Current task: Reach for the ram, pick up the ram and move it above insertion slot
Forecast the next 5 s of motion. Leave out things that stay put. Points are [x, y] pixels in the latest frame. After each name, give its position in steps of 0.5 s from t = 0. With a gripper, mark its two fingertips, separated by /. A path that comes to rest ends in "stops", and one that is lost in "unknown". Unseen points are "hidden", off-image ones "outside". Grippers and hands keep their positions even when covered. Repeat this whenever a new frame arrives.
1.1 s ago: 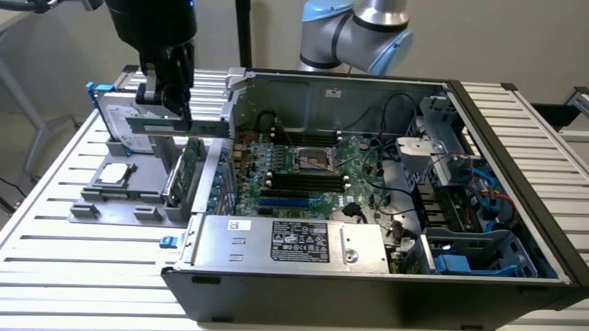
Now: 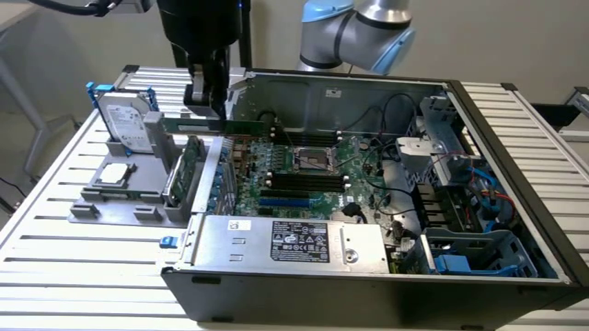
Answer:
green RAM module: [214, 127] [229, 127] [245, 127] [261, 127] [278, 125] [290, 121] [296, 117] [300, 115] [302, 114] stops
gripper: [223, 127]/[223, 129] [239, 127]/[239, 129] [255, 128]/[255, 129] [271, 128]/[271, 130] [288, 127]/[288, 128] [300, 122]/[300, 124] [307, 117]/[307, 119] [311, 115]/[311, 116] [314, 114]/[314, 115] [316, 114]/[316, 115] [318, 114]/[319, 115]

